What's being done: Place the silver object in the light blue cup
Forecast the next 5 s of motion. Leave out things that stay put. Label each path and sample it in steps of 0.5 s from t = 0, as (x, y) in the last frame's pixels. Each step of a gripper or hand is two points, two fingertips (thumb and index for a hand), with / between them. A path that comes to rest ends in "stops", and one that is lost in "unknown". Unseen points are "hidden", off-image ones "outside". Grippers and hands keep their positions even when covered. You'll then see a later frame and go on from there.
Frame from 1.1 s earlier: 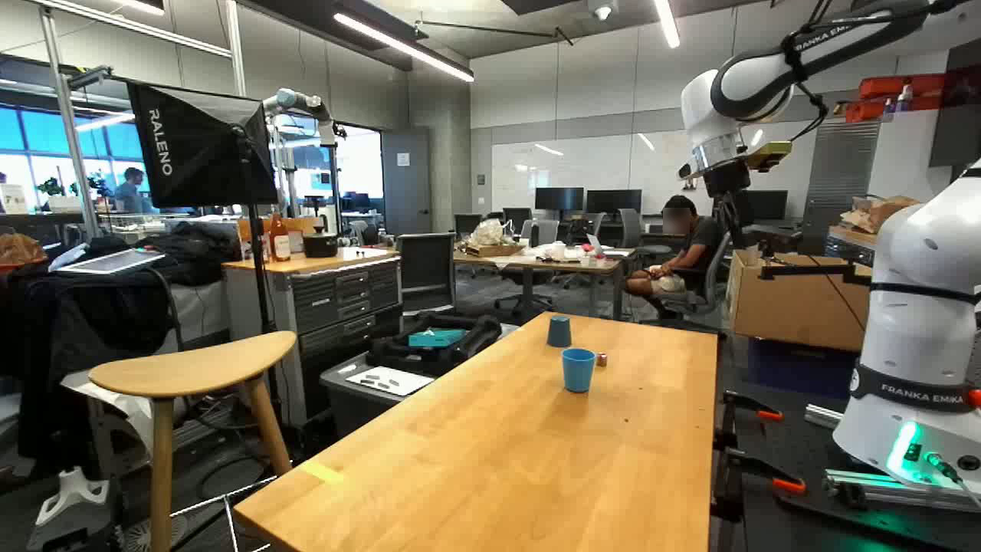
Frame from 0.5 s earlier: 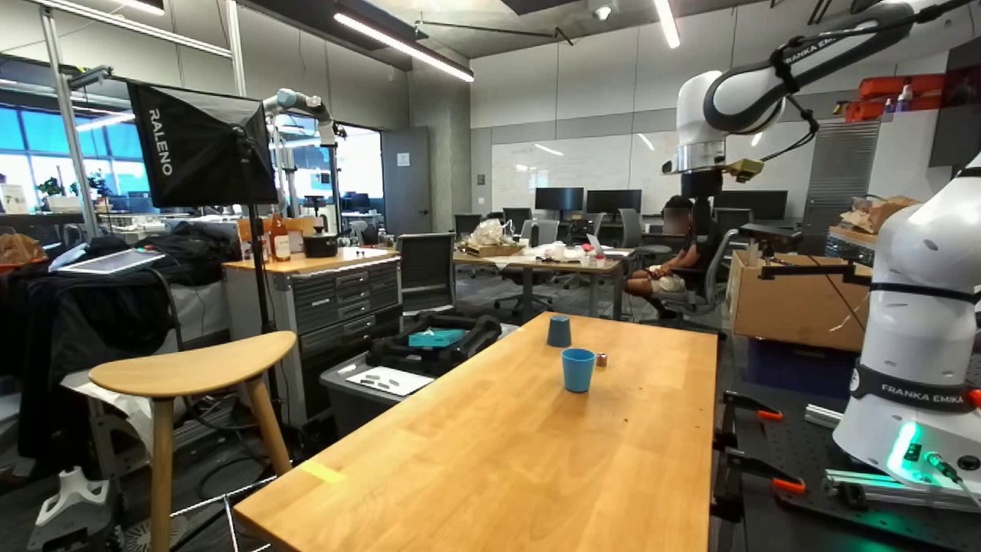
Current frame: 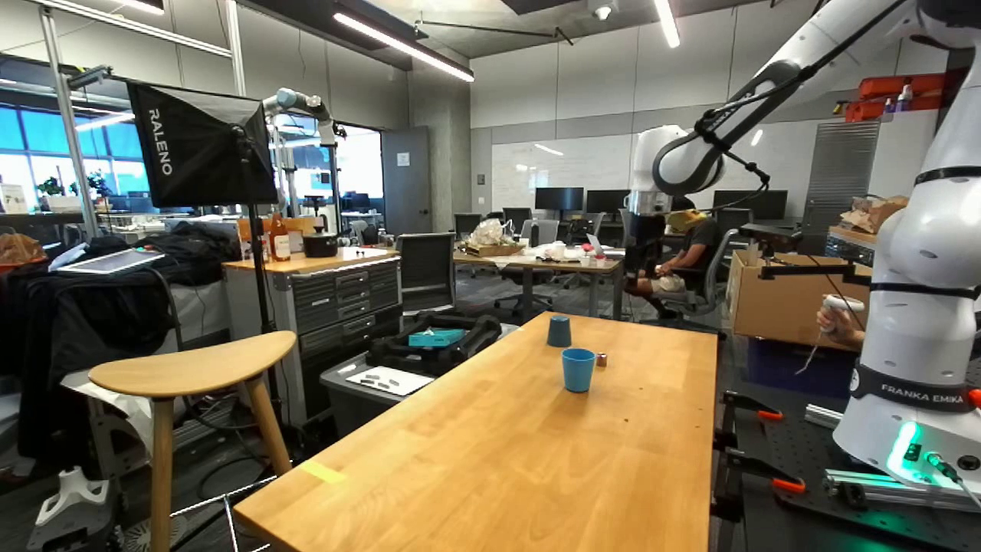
small silver object: (601, 360) (601, 360) (601, 360) (601, 360) (600, 356) (596, 340) (591, 325) (583, 318) (574, 335) (578, 352) (578, 356)
operator's hand: (829, 302)/(819, 317) (818, 331)/(804, 343) (831, 336)/(817, 352) (845, 333)/(834, 350) (843, 327)/(832, 342) (844, 311)/(832, 325) (845, 296)/(832, 307) (842, 287)/(827, 299) (839, 296)/(819, 310) stops
gripper: (648, 277)/(633, 286) (627, 319)/(605, 330) (611, 346)/(587, 358) (618, 356)/(597, 367) (611, 353)/(597, 360) (621, 359)/(612, 362) (610, 332)/(601, 334) (584, 317)/(575, 317) (575, 337)/(567, 337) (581, 352)/(573, 353) (580, 356)/(572, 357)

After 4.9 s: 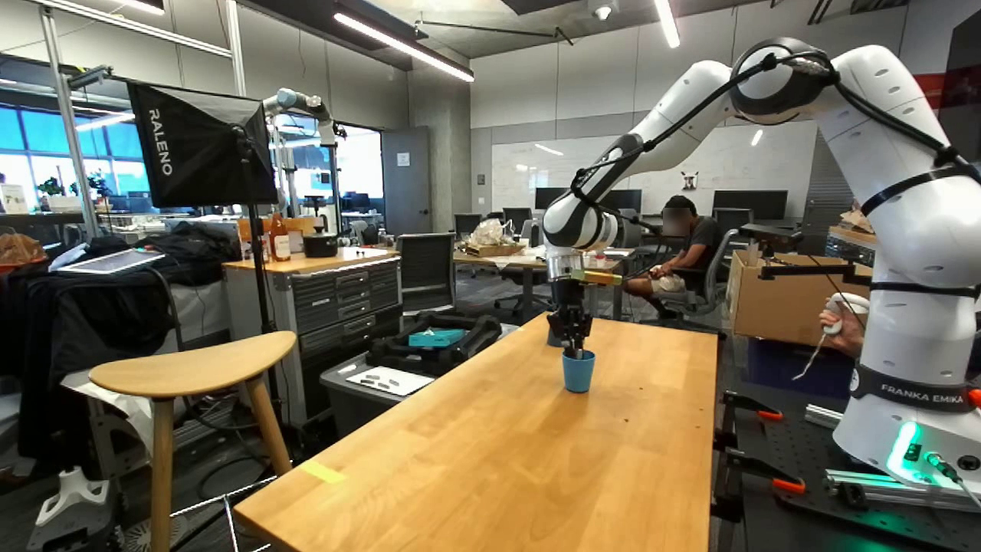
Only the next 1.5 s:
operator's hand: (842, 304)/(822, 317) (843, 298)/(826, 312) (857, 253)/(842, 268) (872, 215)/(860, 229)
gripper: (580, 356)/(572, 357) (584, 352)/(569, 355) (588, 339)/(566, 344) (594, 282)/(580, 290)

